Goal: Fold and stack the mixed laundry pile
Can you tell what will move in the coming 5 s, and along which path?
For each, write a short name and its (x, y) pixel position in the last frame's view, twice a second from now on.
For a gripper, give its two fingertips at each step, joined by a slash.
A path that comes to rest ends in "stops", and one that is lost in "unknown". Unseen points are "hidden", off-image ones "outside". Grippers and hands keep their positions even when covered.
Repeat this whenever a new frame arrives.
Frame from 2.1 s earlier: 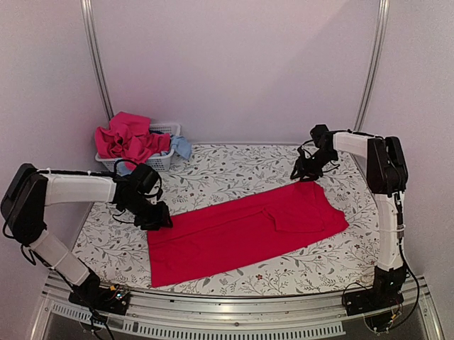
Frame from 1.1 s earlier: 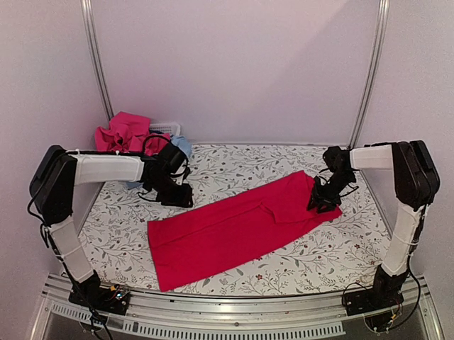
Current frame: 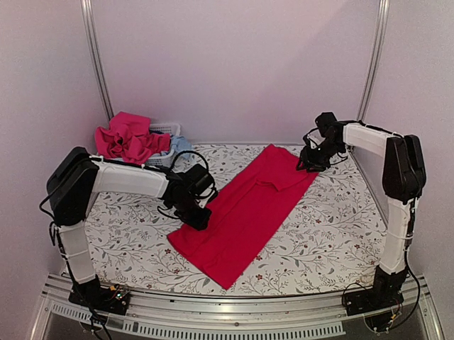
red T-shirt: (245, 212) (252, 223) (255, 228) (257, 221) (259, 211) stops
robot's left gripper: (201, 225)/(206, 228) (228, 260)/(232, 263) (211, 216)/(218, 218) (195, 213)/(204, 214) (221, 200)/(228, 201) (227, 212)/(233, 214) (212, 218)/(217, 220) (218, 220)/(224, 223) (225, 231)/(231, 236) (212, 235)/(218, 240) (228, 252)/(235, 259)
robot's right gripper: (296, 169)/(306, 171) (293, 181)/(302, 183) (286, 191)/(291, 192) (281, 176)/(283, 176) (279, 171)/(286, 171) (276, 203)/(282, 204) (274, 209)/(280, 209) (283, 216)/(289, 215) (285, 215)/(292, 215) (281, 251)/(288, 250) (287, 247)/(294, 247)

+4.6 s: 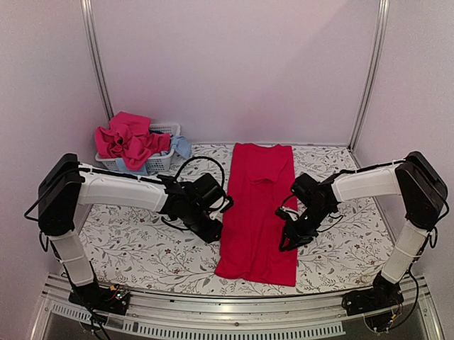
robot's left gripper: (212, 234)/(219, 239) (231, 256)/(237, 263) (234, 241)/(240, 249) (230, 174)/(239, 177) (226, 179)/(234, 181) (211, 174)/(221, 176) (212, 207)/(223, 211) (208, 267)/(216, 270) (219, 273)/(223, 274) (211, 287)/(218, 290) (215, 285)/(224, 288)
robot's right gripper: (281, 250)/(288, 250) (287, 247)/(295, 247) (282, 219)/(291, 219) (282, 175)/(291, 176) (274, 177)/(282, 178) (273, 171)/(282, 172) (292, 197)/(302, 201) (307, 266)/(316, 269) (304, 274)/(313, 277) (306, 279)/(314, 281) (308, 283)/(316, 285)

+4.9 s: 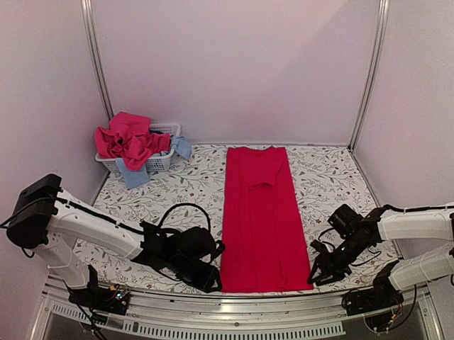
red T-shirt: (262, 217) (262, 216) (262, 213) (261, 202) (260, 191) (260, 188) stops
robot's left gripper: (213, 286)/(221, 289) (226, 285)/(226, 285) (239, 261)/(239, 261) (238, 210)/(238, 210) (229, 178)/(229, 178) (227, 178)/(229, 178) (209, 163)/(220, 162) (234, 180)/(240, 180) (228, 161)/(236, 160) (239, 185)/(246, 184) (245, 220)/(251, 217)
robot's right gripper: (309, 282)/(317, 284) (306, 286)/(306, 286) (295, 256)/(295, 256) (290, 206)/(290, 206) (285, 180)/(285, 180) (285, 184)/(288, 185) (292, 167)/(299, 170) (271, 185)/(277, 187) (277, 169)/(284, 172) (272, 187)/(277, 191) (271, 221)/(274, 227)

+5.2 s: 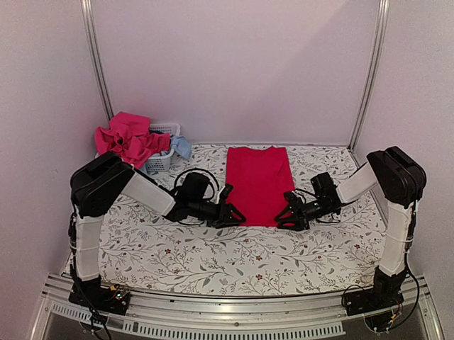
red T-shirt: (260, 188) (260, 188) (260, 189) (260, 191) (259, 196) (257, 198) (255, 196) (254, 189) (253, 185) stops
robot's left gripper: (238, 222)/(244, 219) (217, 216)/(223, 214) (225, 223)/(231, 222) (226, 225)/(226, 225) (225, 254)/(225, 254) (215, 199)/(215, 199) (215, 183)/(215, 183) (217, 169)/(217, 169) (217, 166)/(217, 166) (214, 164)/(214, 164) (197, 159)/(211, 153)
robot's right gripper: (277, 221)/(279, 227) (298, 205)/(303, 211) (299, 221)/(303, 224) (301, 225)/(301, 225) (305, 248)/(305, 248) (302, 196)/(302, 196) (289, 176)/(289, 176) (288, 165)/(288, 165) (284, 170)/(284, 170) (280, 158)/(281, 159) (286, 150)/(292, 158)

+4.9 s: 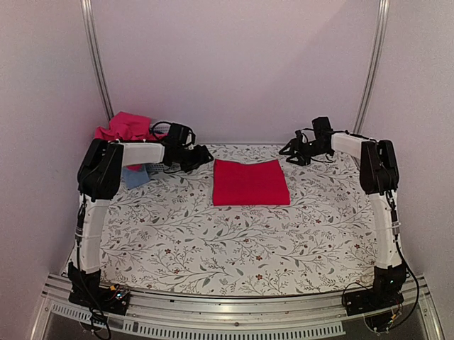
red T-shirt: (251, 183) (251, 183) (251, 188) (248, 222) stops
robot's left gripper: (199, 165)/(212, 158) (205, 168)/(217, 163) (218, 189)/(222, 188) (208, 228)/(215, 226) (190, 205)/(201, 199) (201, 201)/(212, 195) (207, 200)/(211, 197) (210, 192)/(210, 192) (213, 193)/(213, 193) (200, 193)/(213, 188) (237, 217)/(251, 214)
robot's right gripper: (281, 153)/(287, 160) (282, 154)/(289, 160) (278, 185)/(284, 188) (282, 223)/(288, 227) (278, 184)/(285, 189) (270, 193)/(278, 198) (271, 197)/(272, 198) (275, 191)/(275, 191) (279, 194)/(279, 194) (276, 188)/(289, 194) (260, 205)/(269, 217)

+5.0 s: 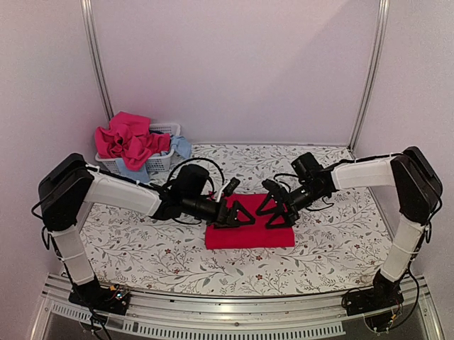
red T-shirt: (249, 220) (249, 222) (249, 222) (249, 222) (249, 222) (249, 222) (249, 221) (250, 220) (251, 220) (252, 220) (260, 219)
robot's left gripper: (240, 223)/(253, 220) (224, 241)/(236, 235) (235, 194)/(249, 188) (216, 200)/(230, 191) (235, 178)/(254, 191) (283, 232)/(286, 243) (285, 247)/(286, 253) (288, 237)/(288, 237) (290, 228)/(290, 228) (289, 228)/(289, 228) (271, 211)/(279, 225)
robot's right gripper: (258, 213)/(267, 226) (274, 227)/(277, 244) (269, 182)/(275, 197) (265, 189)/(271, 204) (285, 177)/(293, 193) (298, 209)/(306, 227) (298, 214)/(307, 233) (292, 218)/(299, 237) (279, 214)/(284, 231) (270, 210)/(273, 220) (275, 214)/(276, 215)

